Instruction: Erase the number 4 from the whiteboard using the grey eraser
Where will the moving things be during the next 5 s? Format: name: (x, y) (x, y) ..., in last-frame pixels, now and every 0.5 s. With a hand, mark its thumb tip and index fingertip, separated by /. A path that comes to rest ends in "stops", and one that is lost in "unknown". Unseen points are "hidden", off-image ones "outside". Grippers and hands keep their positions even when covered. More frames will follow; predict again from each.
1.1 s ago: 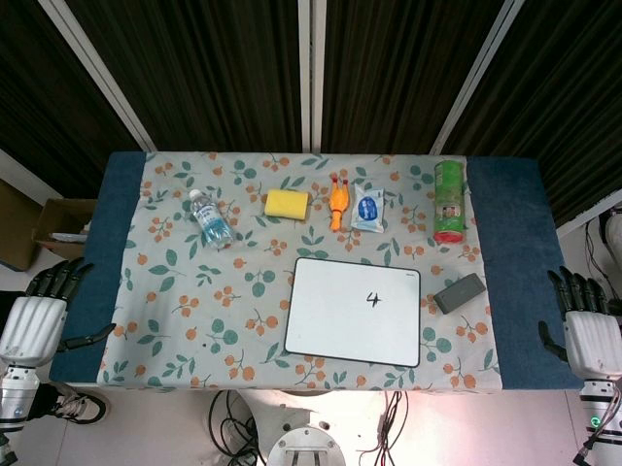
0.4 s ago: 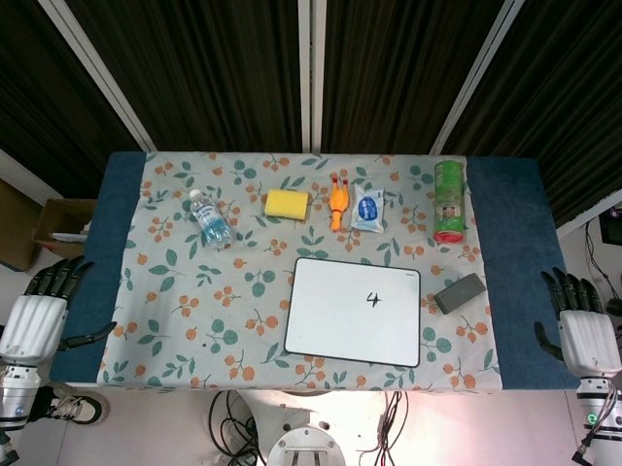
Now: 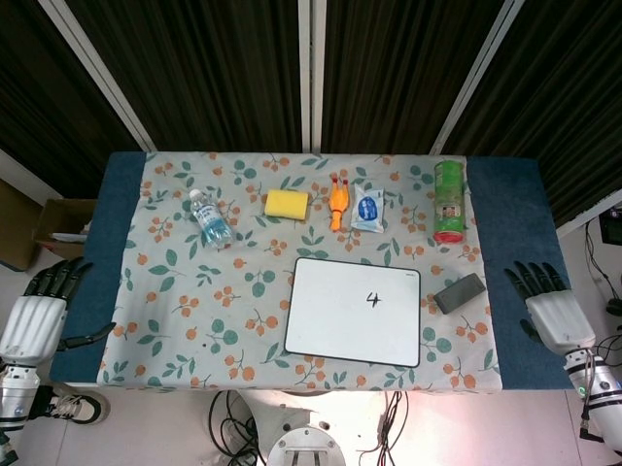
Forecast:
grey eraser: (459, 293) (459, 293) (459, 293) (459, 293) (451, 292) (427, 297) (397, 310) (379, 306) (361, 291) (363, 295) (375, 310)
left robot hand: (116, 323)/(92, 263) (115, 323)/(92, 264) (113, 323)/(90, 264) (113, 323)/(91, 264) (112, 324)/(90, 265) (110, 324)/(87, 265) (107, 324)/(84, 265) (103, 324)/(79, 266) stops
right robot hand: (521, 320)/(504, 269) (488, 312)/(456, 270) (465, 310)/(433, 271) (461, 307)/(440, 278) (452, 304)/(436, 280) (430, 308)/(413, 284) (400, 322)/(381, 299) (382, 318)/(364, 296) (363, 302)/(346, 281) (365, 306)/(348, 284) (377, 322)/(359, 300)

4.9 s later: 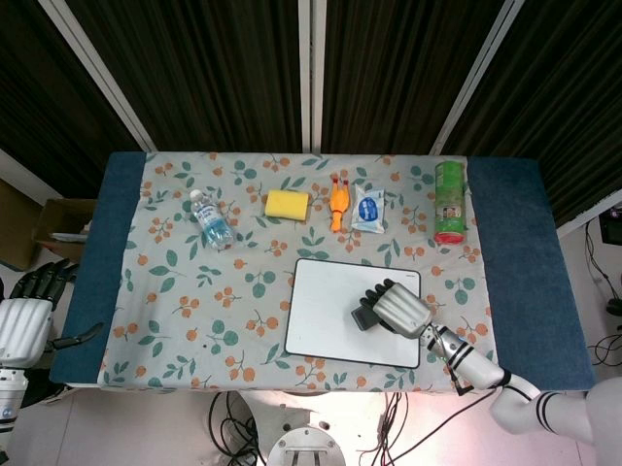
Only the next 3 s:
grey eraser: (376, 310) (370, 311) (351, 282) (367, 292) (401, 305) (445, 300) (459, 298)
white plate: hidden hidden hidden hidden (22, 208) (32, 207) (21, 264)
left robot hand: (103, 323)/(79, 264) (100, 321)/(76, 263) (90, 321)/(64, 262) (95, 323)/(69, 264) (98, 324)/(74, 265) (101, 323)/(78, 264) (104, 323)/(82, 264)
right robot hand: (378, 321)/(361, 300) (374, 322)/(355, 300) (353, 295)/(334, 273) (369, 303)/(351, 281) (404, 317)/(386, 293) (445, 312)/(432, 285) (462, 315)/(443, 266)
human hand: outside outside outside outside outside (9, 196)/(11, 186) (20, 240)/(29, 237)

